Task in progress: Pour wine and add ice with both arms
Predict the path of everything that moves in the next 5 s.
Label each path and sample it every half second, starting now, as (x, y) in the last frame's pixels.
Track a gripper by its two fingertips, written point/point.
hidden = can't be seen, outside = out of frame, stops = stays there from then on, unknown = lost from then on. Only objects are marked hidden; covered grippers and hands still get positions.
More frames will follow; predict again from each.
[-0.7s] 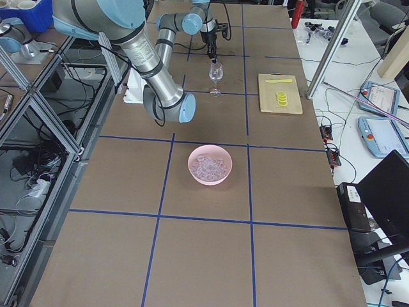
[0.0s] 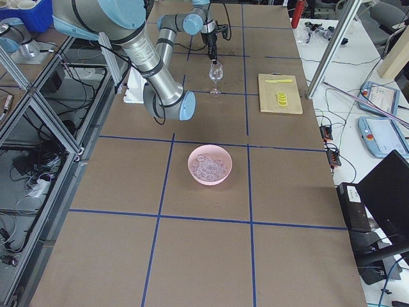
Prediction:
clear ice cube: (215, 64) (215, 66) (215, 68) (216, 72) (216, 76) stops
robot's right gripper: (216, 62)/(215, 65) (217, 64)/(216, 67) (216, 59)/(215, 67) (224, 57)/(223, 67) (238, 74)/(242, 84) (244, 111)/(252, 124) (228, 164)/(235, 182) (205, 195)/(206, 216) stops

